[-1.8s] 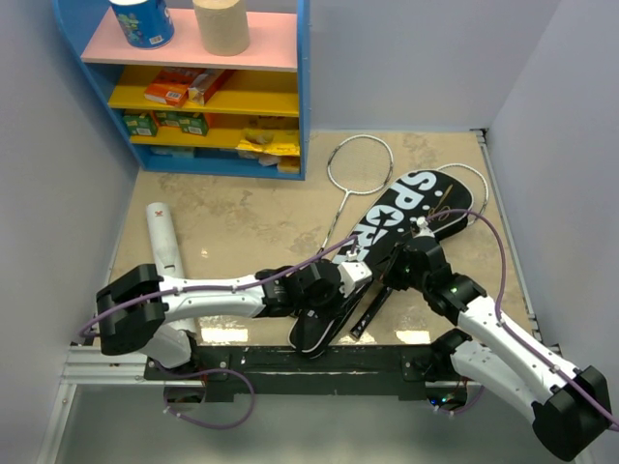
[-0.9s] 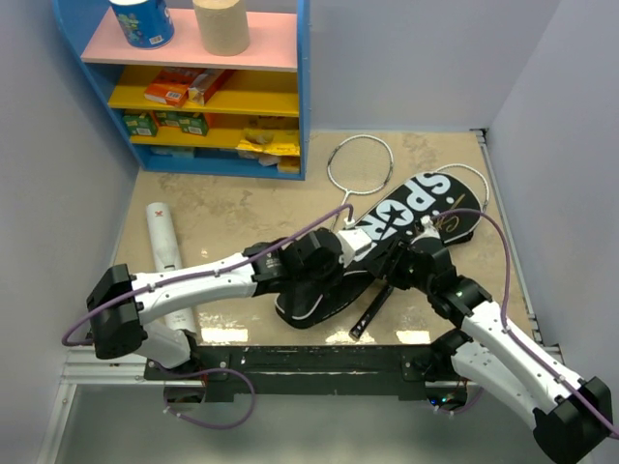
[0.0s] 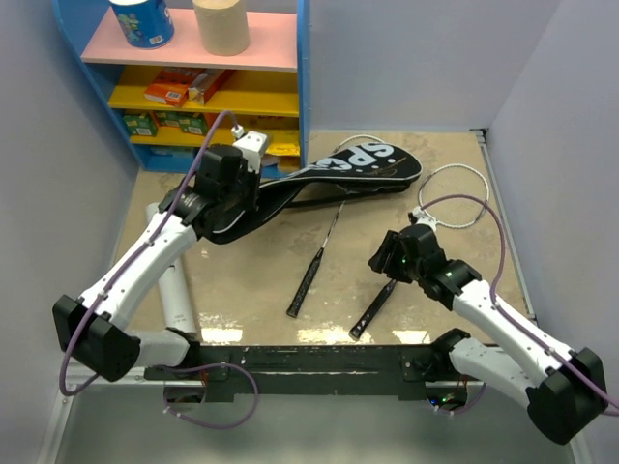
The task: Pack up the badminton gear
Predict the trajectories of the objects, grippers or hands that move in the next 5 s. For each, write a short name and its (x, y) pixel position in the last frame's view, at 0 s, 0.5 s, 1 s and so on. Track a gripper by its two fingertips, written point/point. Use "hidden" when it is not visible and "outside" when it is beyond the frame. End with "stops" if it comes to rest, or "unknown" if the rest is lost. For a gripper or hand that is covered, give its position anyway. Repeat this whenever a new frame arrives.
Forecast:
black SPORT racket bag: (317, 186) (315, 203) (314, 194) (314, 193) (315, 192) (316, 191) (319, 189) (333, 183) (351, 174) stops
white badminton racket with black grip: (336, 220) (336, 220) (336, 220) (336, 220) (335, 220) (347, 222) (366, 229) (368, 261) (360, 287) (354, 300) (352, 299)
robot's left gripper: (257, 191)/(257, 191) (251, 232)/(251, 232) (256, 215)/(256, 215) (251, 211)/(251, 211) (253, 206)/(253, 206) (253, 209)/(253, 209) (253, 208)/(253, 208) (270, 202)/(270, 202) (302, 189)/(302, 189) (304, 192)/(304, 192) (303, 194)/(303, 194)
robot's right gripper: (369, 262)/(386, 268) (359, 240)/(375, 246) (331, 247)/(347, 251) (320, 234)/(335, 239) (330, 231)/(333, 232) (346, 239)/(346, 239) (367, 238)/(367, 238) (372, 269)/(373, 269) (371, 314)/(371, 314) (360, 322)/(365, 321) (350, 312)/(360, 309)

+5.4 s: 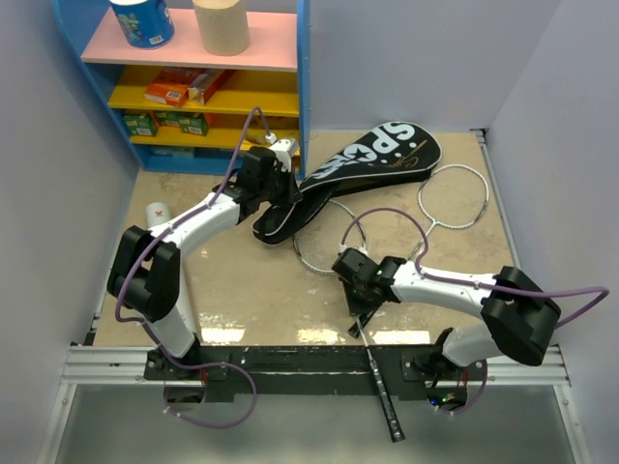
black SPORT racket bag: (353, 173) (351, 174) (353, 180) (354, 186) (347, 213) (333, 232) (328, 229) stops
white badminton racket with black grip: (351, 299) (358, 300) (364, 305) (369, 310) (363, 306) (347, 280) (349, 259) (354, 246) (359, 244) (356, 243) (348, 237)
robot's left gripper: (301, 196)/(301, 196) (299, 185)/(299, 185) (300, 191)/(300, 191) (311, 225)/(311, 225) (317, 276)/(317, 276) (301, 292)/(301, 292) (307, 295)/(307, 295) (319, 290)/(319, 290) (321, 287)/(321, 287) (321, 287)/(321, 287) (319, 291)/(319, 291)
robot's right gripper: (353, 312)/(353, 312) (365, 316)/(365, 316) (381, 324)/(381, 324) (375, 323)/(376, 323) (360, 314)/(360, 314) (334, 269)/(335, 269) (332, 242)/(343, 244) (346, 255)/(360, 257) (356, 290)/(370, 290) (351, 313)/(361, 312) (341, 303)/(347, 303)

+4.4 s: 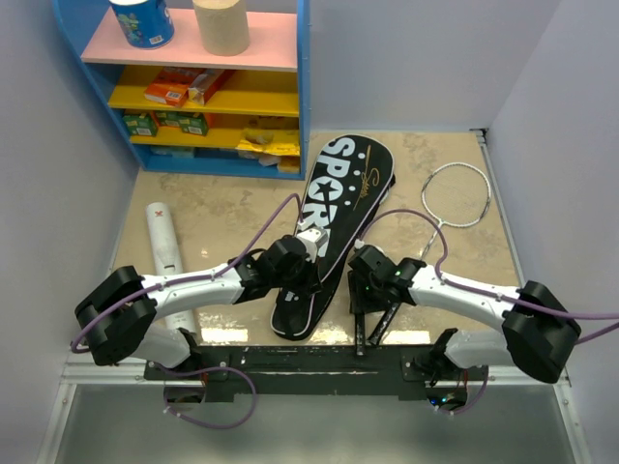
white badminton racket with black grip: (358, 244) (350, 238) (342, 232) (340, 231) (342, 234) (345, 236) (345, 237) (344, 240) stops
robot's left gripper: (321, 287)/(321, 287) (321, 289)/(321, 289) (320, 293)/(320, 293) (324, 294)/(324, 294) (325, 295)/(325, 295) (330, 296)/(330, 296) (331, 296)/(331, 296) (327, 304)/(327, 304) stops
robot's right gripper: (351, 311)/(364, 310) (345, 308)/(350, 309) (326, 292)/(333, 293) (325, 294)/(331, 295) (329, 287)/(344, 289) (344, 299)/(350, 300) (341, 307)/(348, 308) (334, 308)/(340, 309) (329, 306)/(334, 308) (331, 304)/(335, 306) (324, 304)/(329, 307)

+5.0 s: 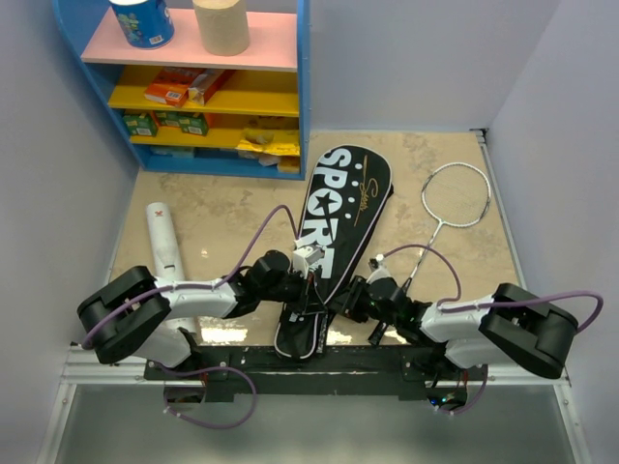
black SPORT racket bag: (335, 237) (336, 237) (334, 235) (335, 234) (337, 237) (335, 238) (335, 238) (336, 238) (336, 238) (336, 237) (338, 224)
white badminton racket with black grip: (428, 248) (428, 248) (428, 248) (428, 248) (428, 248) (428, 248) (428, 248) (428, 248) (427, 248) (428, 243) (403, 264)
robot's left gripper: (327, 308)/(327, 308) (328, 307)/(328, 307) (330, 301)/(330, 301) (333, 298)/(333, 298) (331, 304)/(331, 304) (325, 304)/(325, 304) (325, 303)/(325, 303) (324, 302)/(324, 302) (325, 301)/(325, 301) (325, 300)/(325, 300) (329, 282)/(329, 282)
robot's right gripper: (324, 305)/(329, 307) (325, 301)/(328, 303) (314, 297)/(318, 298) (316, 295)/(321, 297) (336, 288)/(349, 289) (386, 240)/(401, 248) (426, 239)/(440, 248) (424, 240)/(437, 247) (430, 241)/(430, 241) (432, 235)/(432, 235) (398, 255)/(398, 255)

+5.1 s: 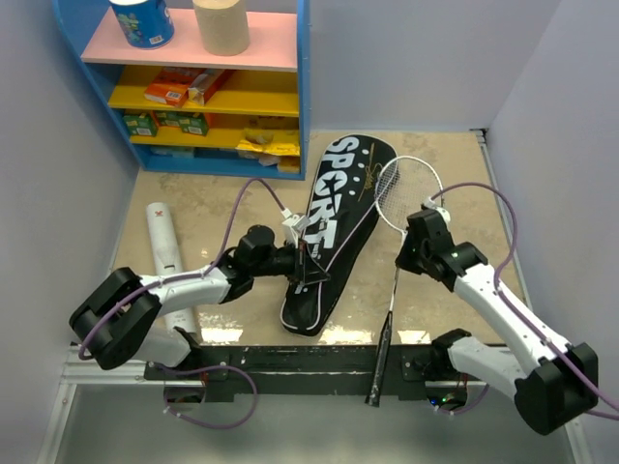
black SPORT racket bag: (339, 222) (340, 211) (341, 205) (340, 213) (341, 226) (331, 235) (329, 238) (334, 236) stops
white badminton racket with black grip: (399, 267) (395, 285) (388, 293) (372, 283) (355, 266) (350, 256) (349, 254) (353, 253) (355, 252) (350, 249) (349, 245)
robot's left gripper: (329, 275)/(329, 275) (329, 250)/(329, 250) (331, 249)/(331, 249) (327, 267)/(327, 267) (337, 285)/(337, 285) (324, 299)/(324, 299) (322, 304)/(322, 304) (331, 301)/(331, 301) (333, 302)/(333, 302) (334, 301)/(334, 301) (330, 308)/(330, 308)
robot's right gripper: (399, 260)/(399, 260) (399, 280)/(400, 280) (387, 288)/(387, 288) (369, 275)/(369, 275) (354, 265)/(354, 265) (347, 245)/(347, 245) (343, 239)/(353, 240) (357, 296)/(369, 296) (353, 313)/(366, 312) (347, 322)/(352, 322) (340, 309)/(348, 309)

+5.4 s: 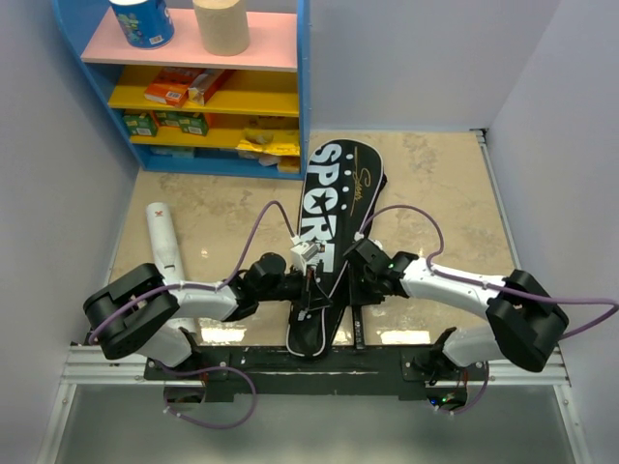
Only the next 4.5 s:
black SPORT racket bag: (334, 234) (335, 240) (337, 247) (339, 250) (339, 250) (339, 250) (339, 246) (338, 241) stops
white badminton racket with black grip: (350, 241) (351, 247) (352, 253) (352, 256) (351, 257) (348, 257) (347, 253) (346, 250) stops
robot's left gripper: (332, 305)/(332, 305) (337, 307)/(337, 307) (344, 320)/(344, 320) (343, 321)/(343, 321) (343, 320)/(343, 320) (343, 321)/(343, 321) (340, 318)/(340, 318) (317, 286)/(323, 289) (281, 299)/(287, 301) (290, 304)/(293, 305)
robot's right gripper: (351, 301)/(359, 301) (353, 300)/(361, 300) (352, 295)/(366, 295) (354, 310)/(363, 310) (349, 327)/(357, 326) (338, 329)/(344, 330) (334, 325)/(339, 326) (337, 317)/(342, 318) (334, 316)/(339, 317) (332, 313)/(338, 314)

